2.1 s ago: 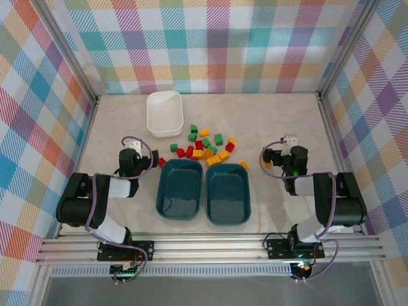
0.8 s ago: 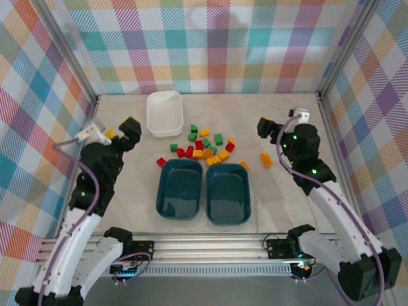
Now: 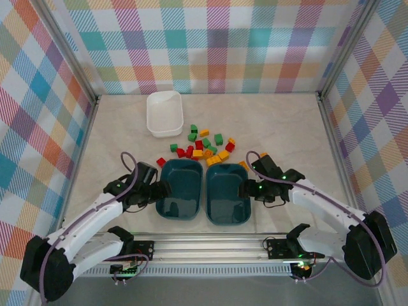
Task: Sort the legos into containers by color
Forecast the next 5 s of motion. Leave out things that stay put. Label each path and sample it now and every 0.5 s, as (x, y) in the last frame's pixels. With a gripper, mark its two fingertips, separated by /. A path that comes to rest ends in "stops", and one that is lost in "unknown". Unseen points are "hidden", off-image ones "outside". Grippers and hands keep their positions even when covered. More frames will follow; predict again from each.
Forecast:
teal bin: (179, 189) (179, 189) (184, 173) (200, 106) (207, 96) (204, 102) (199, 108) stops
teal bin: (228, 194) (228, 194) (232, 184) (248, 122) (249, 103) (242, 105) (237, 110) (233, 104) (235, 107) (234, 110) (235, 112)
white bin: (165, 113) (165, 113) (165, 113) (165, 113) (165, 113) (164, 113) (158, 113) (153, 113) (155, 113) (157, 113) (162, 112)
green lego brick: (194, 129) (194, 129) (194, 129) hidden (194, 129) (191, 130) (186, 133) stops
robot's left gripper: (151, 197)/(167, 191) (159, 200)/(166, 198) (166, 184)/(168, 183) (183, 117)/(185, 117) (191, 106)/(192, 106) (187, 111)/(188, 111) (184, 115)/(185, 115) (180, 116)/(193, 115) (173, 96)/(190, 93) (163, 118)/(179, 111) (181, 112)/(196, 105)
robot's right gripper: (242, 194)/(256, 196) (246, 197)/(247, 197) (250, 188)/(251, 188) (266, 130)/(267, 130) (265, 110)/(266, 110) (257, 109)/(258, 109) (251, 117)/(252, 118) (248, 109)/(248, 109) (250, 112)/(251, 113) (248, 115)/(250, 116) (246, 117)/(256, 120)

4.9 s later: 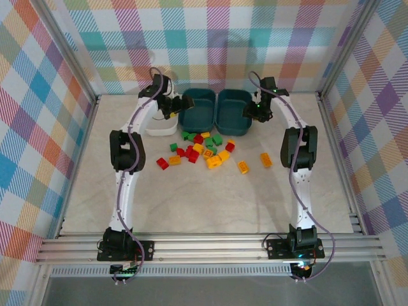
long yellow lego brick: (266, 159) (266, 159) (266, 159) (264, 159) (258, 153) (244, 133) (234, 119) stops
robot's left gripper: (178, 114)/(192, 106) (185, 111)/(199, 103) (167, 117)/(185, 108) (162, 168)/(179, 158) (163, 172)/(179, 162) (165, 177)/(183, 167) (174, 174)/(192, 167) (176, 175)/(195, 167) (183, 169)/(201, 161) (178, 165)/(196, 157) (175, 166)/(194, 158)
robot's right gripper: (245, 116)/(253, 119) (257, 129)/(272, 134) (258, 153)/(274, 157) (261, 159)/(267, 161) (255, 143)/(261, 144) (239, 109)/(248, 111) (241, 113)/(256, 114) (235, 173)/(252, 172) (240, 173)/(256, 172) (235, 172)/(252, 171) (242, 164)/(248, 163)

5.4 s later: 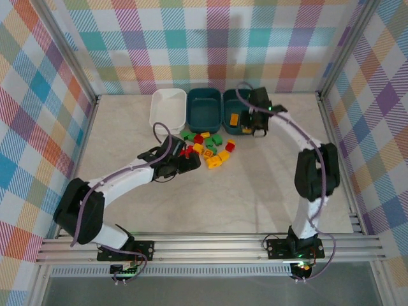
robot's left gripper: (176, 169)/(196, 162) (192, 170)/(212, 166) (198, 167)/(217, 163) (203, 161)/(222, 157) (213, 167)/(231, 166) (216, 167)/(236, 169) (215, 168)/(230, 170) (217, 169)/(224, 170) (227, 139)/(234, 140) (233, 121)/(239, 121) (231, 114)/(248, 114)
robot's right gripper: (245, 123)/(250, 124) (237, 109)/(247, 110) (243, 129)/(256, 132) (248, 153)/(261, 157) (247, 153)/(260, 158) (251, 153)/(265, 158) (256, 154)/(270, 160) stops

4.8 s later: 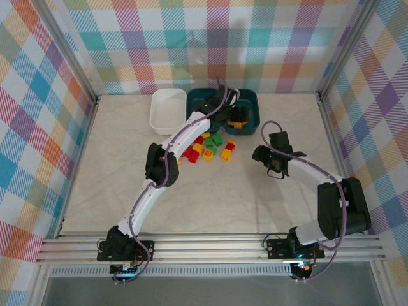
robot's left gripper: (231, 115)/(246, 115) (213, 118)/(232, 118) (152, 156)/(173, 145) (152, 173)/(165, 163) (158, 165)/(167, 158) (156, 159)/(166, 150) (161, 165)/(168, 155) (161, 164)/(165, 159) (160, 163)/(164, 158) (166, 141)/(170, 137) (193, 119)/(198, 116)
robot's right gripper: (258, 155)/(271, 162) (255, 156)/(267, 163) (247, 157)/(259, 163) (246, 158)/(258, 164) (246, 158)/(258, 164) (247, 157)/(259, 164) (246, 156)/(259, 162) stops

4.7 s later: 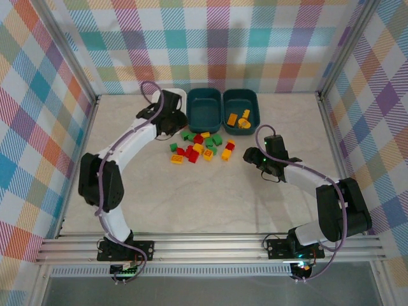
long red lego brick: hidden (201, 113) (205, 118) (208, 121) (208, 122) (208, 122) (208, 122) hidden hidden (208, 122) (208, 122)
robot's left gripper: (179, 126)/(184, 122) (199, 113)/(204, 111) (204, 118)/(209, 117) (200, 116)/(212, 113) (196, 132)/(207, 135) (192, 136)/(203, 139) (195, 138)/(201, 140) (199, 136)/(204, 138) (200, 110)/(205, 111) (196, 107)/(209, 108) (171, 126)/(188, 123)
robot's right gripper: (247, 155)/(260, 162) (254, 158)/(267, 165) (257, 161)/(270, 168) (254, 160)/(268, 166) (252, 160)/(265, 166) (252, 159)/(265, 166) (252, 159)/(265, 166) (252, 159)/(265, 166) (252, 159)/(266, 166) (253, 157)/(267, 164) (235, 150)/(250, 155)

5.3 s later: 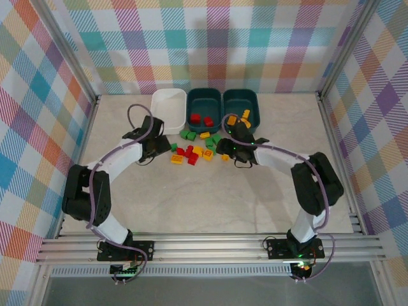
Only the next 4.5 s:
square yellow lego brick: (226, 154) hidden hidden (245, 113) (237, 109) stops
green lego brick: (173, 147) hidden hidden hidden hidden (173, 147) hidden hidden (171, 116) (174, 123)
robot's left gripper: (147, 154)/(165, 146) (143, 157)/(160, 147) (151, 157)/(167, 148) (182, 154)/(198, 151) (179, 151)/(196, 146) (165, 145)/(179, 141) (169, 149)/(175, 147) (169, 127)/(174, 125) (167, 112)/(172, 110) (162, 115)/(178, 109)
robot's right gripper: (221, 148)/(236, 153) (225, 154)/(234, 156) (230, 138)/(237, 140) (247, 111)/(253, 113) (241, 113)/(252, 117) (245, 134)/(257, 139) (245, 147)/(257, 151) (256, 156)/(268, 162) stops

